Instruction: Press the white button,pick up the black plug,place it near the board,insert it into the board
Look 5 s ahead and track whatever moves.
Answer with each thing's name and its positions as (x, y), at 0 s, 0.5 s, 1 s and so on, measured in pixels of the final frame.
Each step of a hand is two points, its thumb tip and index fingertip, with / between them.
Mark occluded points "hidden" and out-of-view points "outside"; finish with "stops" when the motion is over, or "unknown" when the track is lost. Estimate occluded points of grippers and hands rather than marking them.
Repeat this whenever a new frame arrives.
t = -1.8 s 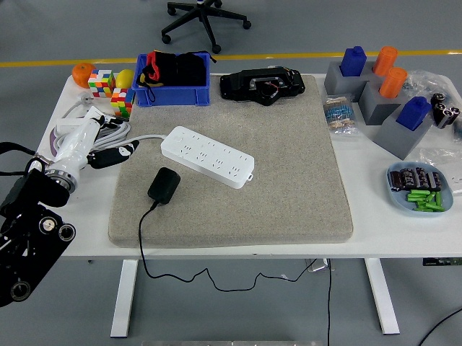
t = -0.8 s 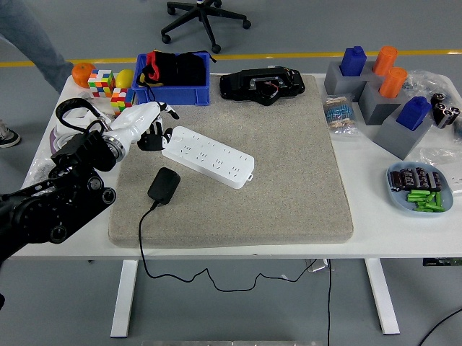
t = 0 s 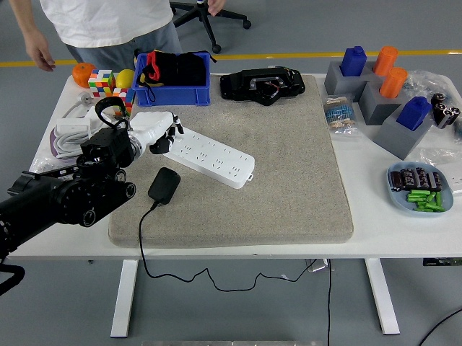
black plug adapter: (165, 185) (165, 185) (165, 185) (165, 185) (165, 185) (163, 184) (164, 185) (165, 186) (167, 181) (177, 170) (185, 162)
white and black robot hand: (172, 129)/(183, 133) (171, 132)/(180, 136) (172, 135)/(180, 139) (173, 130)/(182, 135) (177, 138)/(184, 131) (187, 173)/(178, 143) (189, 196)/(169, 157) (177, 203)/(164, 165) (175, 201)/(166, 162) (179, 188)/(174, 152) (186, 178)/(179, 148)
human hand with watch on the right: (209, 9)/(213, 16) (194, 105)/(238, 129) (190, 129)/(246, 154) (190, 131)/(248, 155) stops
human hand on the left: (54, 66)/(51, 71) (116, 34)/(113, 38) (142, 33)/(139, 37) (149, 36)/(146, 40) (147, 37)/(145, 41) (146, 38)/(143, 43) stops

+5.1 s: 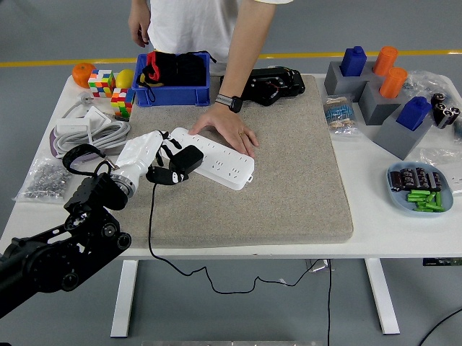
black plug adapter: (186, 160) (187, 147) (185, 145) (181, 146) (180, 148) (179, 149) (177, 151) (176, 153) (175, 155) stops
white and black robot hand: (188, 177)/(180, 148) (189, 164)/(181, 136) (188, 161)/(179, 135) (182, 164)/(174, 137) (181, 166)/(173, 139) (181, 168)/(172, 141) (179, 169)/(171, 142) (178, 171)/(169, 144) (177, 175)/(168, 147) (186, 170)/(166, 127) (199, 171)/(176, 123)
human hand with watch on the right: (190, 133)/(245, 155) (192, 134)/(245, 155) (195, 136)/(240, 154) (195, 137)/(239, 155) (194, 137)/(239, 155) (195, 138)/(237, 157) (196, 139)/(235, 162) stops
human hand on the left: (146, 40)/(143, 45) (145, 41)/(142, 45) (145, 41)/(142, 45) (136, 38)/(133, 43) (99, 43)/(94, 48) (73, 50)/(69, 56) (93, 50)/(88, 58) (146, 97)/(136, 104) (168, 132)/(157, 138) stops

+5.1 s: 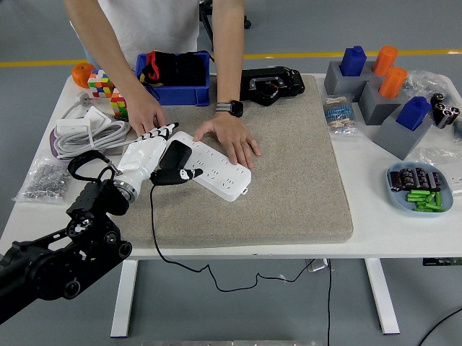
white and black robot hand: (202, 172)/(178, 124) (196, 188)/(176, 146) (201, 184)/(183, 144) (202, 174)/(186, 134) (193, 156)/(180, 116) (161, 128)/(143, 99) (113, 105)/(89, 87) (95, 105)/(69, 90) (84, 103)/(57, 88) (83, 99)/(57, 84) (87, 97)/(61, 81)
human hand with watch on the right: (195, 140)/(235, 164) (195, 140)/(235, 164) (195, 140)/(235, 164) (195, 139)/(235, 162) (194, 137)/(233, 157) (117, 70)/(135, 85) outside outside outside outside outside
human hand on the left: (166, 130)/(156, 140) (167, 133)/(158, 139) (167, 132)/(157, 139) (149, 102)/(137, 111) (101, 35)/(93, 41) outside outside outside outside outside outside

